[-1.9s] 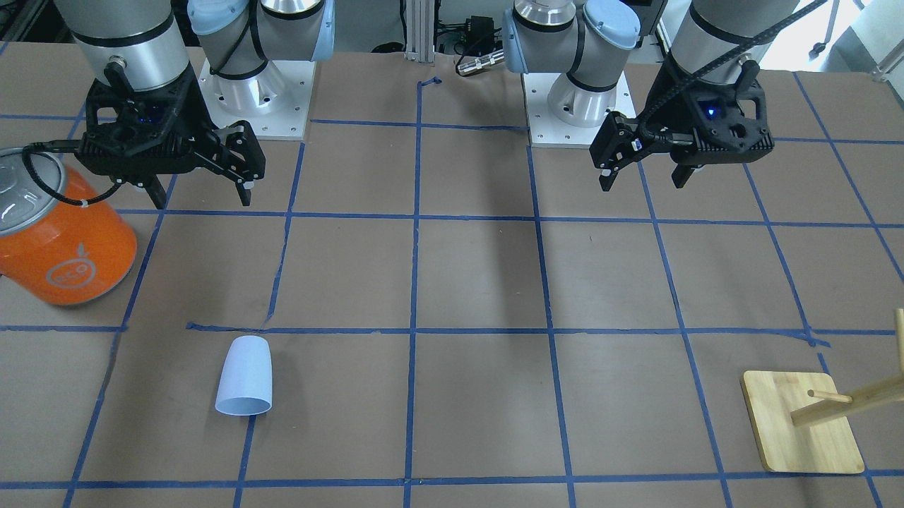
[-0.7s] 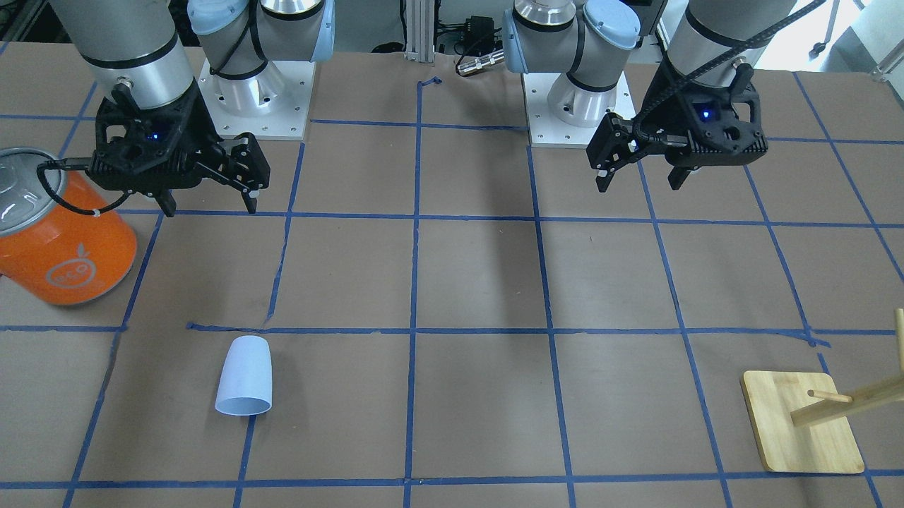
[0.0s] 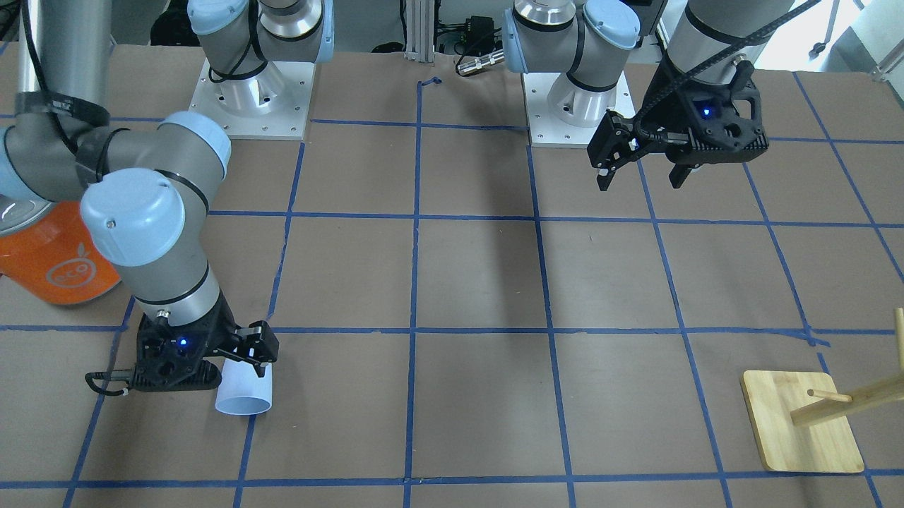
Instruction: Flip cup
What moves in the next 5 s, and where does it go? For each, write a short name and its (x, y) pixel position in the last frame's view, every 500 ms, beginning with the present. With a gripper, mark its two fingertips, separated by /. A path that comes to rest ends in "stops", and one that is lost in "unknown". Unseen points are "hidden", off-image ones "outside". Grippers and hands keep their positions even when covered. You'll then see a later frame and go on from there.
light blue cup: (244, 375) (244, 375) (244, 375) (251, 375) (278, 371) (329, 362) (395, 349) (425, 340) (435, 333) stops
robot's left gripper: (672, 182)/(606, 185) (672, 182)/(606, 185) (672, 181)/(606, 184) (675, 180)/(609, 183) (682, 179)/(615, 182) (690, 179)/(623, 183) (712, 182)/(643, 184) stops
robot's right gripper: (260, 367)/(194, 370) (264, 394)/(204, 396) (270, 394)/(212, 397) (273, 390)/(218, 394) (278, 387)/(228, 393) (361, 361)/(315, 384) (430, 333)/(405, 372) (448, 316)/(439, 356) (454, 315)/(454, 353) stops

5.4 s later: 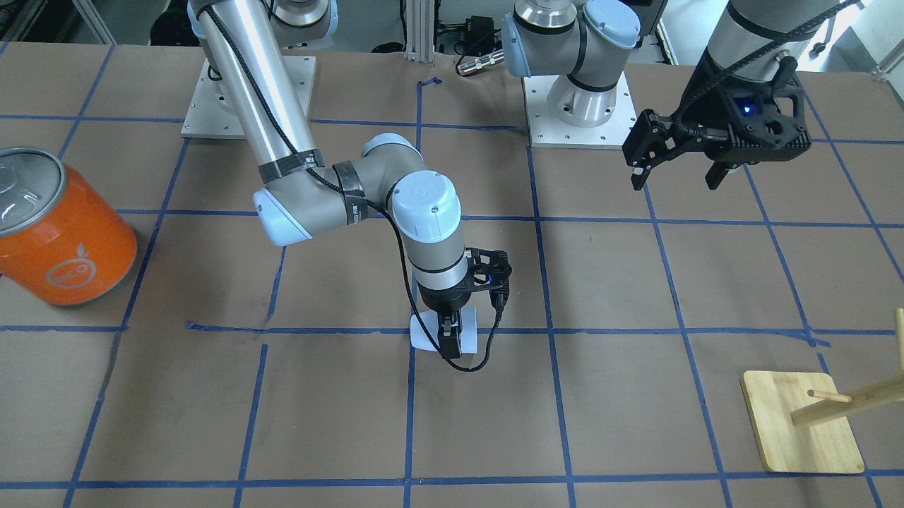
light blue cup: (444, 332) (444, 332) (444, 332) (444, 332) (444, 332) (444, 332) (444, 332) (444, 332) (444, 332) (449, 333) (480, 341)
robot's left gripper: (707, 182)/(640, 184) (707, 183)/(639, 184) (706, 184)/(639, 185) (701, 192)/(635, 194) (661, 248)/(601, 245) (584, 305)/(536, 299) (531, 323)/(485, 318) (508, 327)/(464, 323) (483, 320)/(439, 314) (470, 321)/(434, 315) (458, 329)/(444, 328)
robot's right gripper: (457, 306)/(454, 352) (449, 293)/(427, 340) (370, 236)/(323, 282) (279, 188)/(212, 222) (254, 172)/(177, 190) (255, 178)/(179, 181) (253, 182)/(180, 175) stops

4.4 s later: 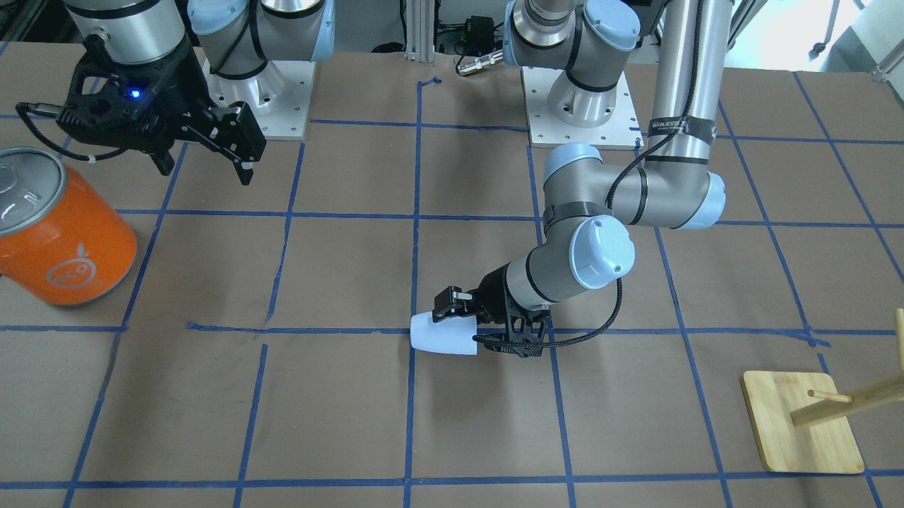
light blue cup: (444, 332) (474, 339) (505, 347) (538, 356) (577, 372) (617, 387) (637, 395) stops
robot's left gripper: (475, 320)/(433, 314) (459, 326)/(442, 325) (474, 343)/(471, 343) (527, 354)/(524, 354) (591, 373)/(588, 373) (624, 392)/(621, 392) (625, 396)/(621, 395) (633, 396)/(618, 395) (675, 355)/(613, 353) (691, 244)/(622, 248) (701, 190)/(630, 196)

